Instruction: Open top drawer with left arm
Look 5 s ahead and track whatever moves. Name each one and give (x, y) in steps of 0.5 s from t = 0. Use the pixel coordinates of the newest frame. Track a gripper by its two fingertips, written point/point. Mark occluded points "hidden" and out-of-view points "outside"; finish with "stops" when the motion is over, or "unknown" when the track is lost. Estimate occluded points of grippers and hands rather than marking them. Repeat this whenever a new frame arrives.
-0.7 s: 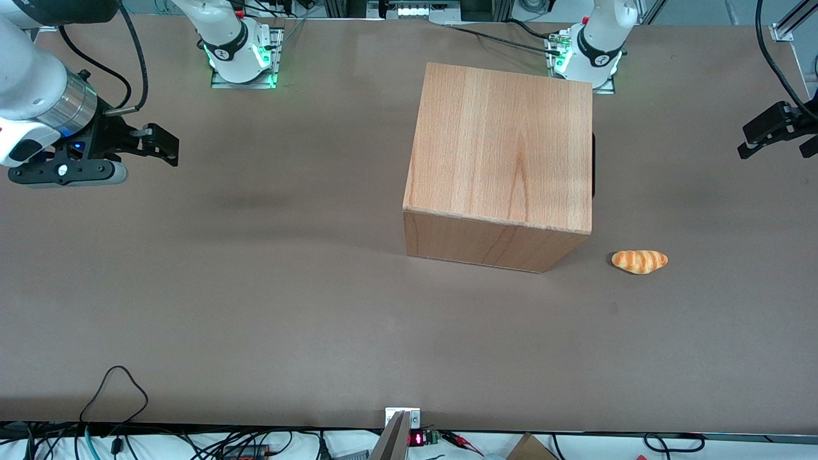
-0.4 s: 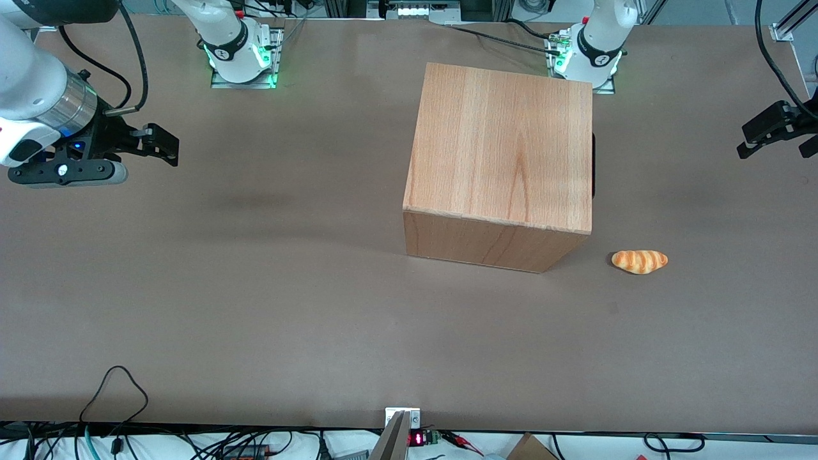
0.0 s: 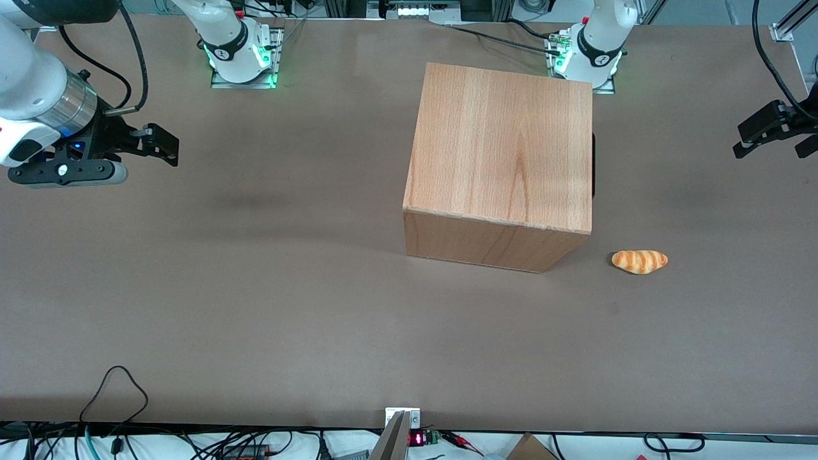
wooden top drawer with black handle: (520, 164) (520, 164) (520, 164) (520, 164) (520, 164) (520, 164) (521, 164) (540, 166) (560, 169) (584, 172) (605, 175)
right gripper: (739, 129)/(735, 155) (694, 136)/(689, 159) (653, 148)/(648, 167) (619, 160)/(614, 177) (600, 162)/(597, 179) (593, 161)/(592, 178) (595, 161)/(594, 176) (614, 166)/(611, 180) (634, 171)/(631, 184) (657, 176)/(655, 188) (678, 179)/(677, 191)

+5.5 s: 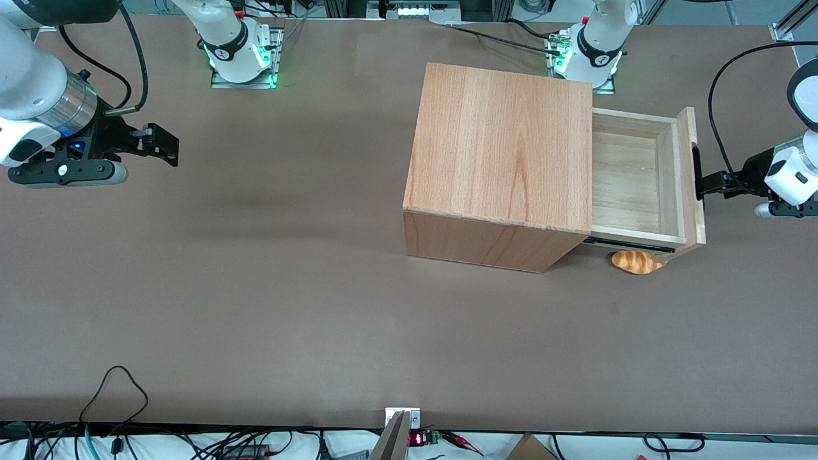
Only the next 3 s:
right gripper: (699, 180)/(698, 193) (722, 168)/(715, 184) (746, 156)/(733, 174) (742, 146)/(733, 168) (738, 136)/(731, 162) (729, 132)/(724, 159) (738, 129)/(733, 156)

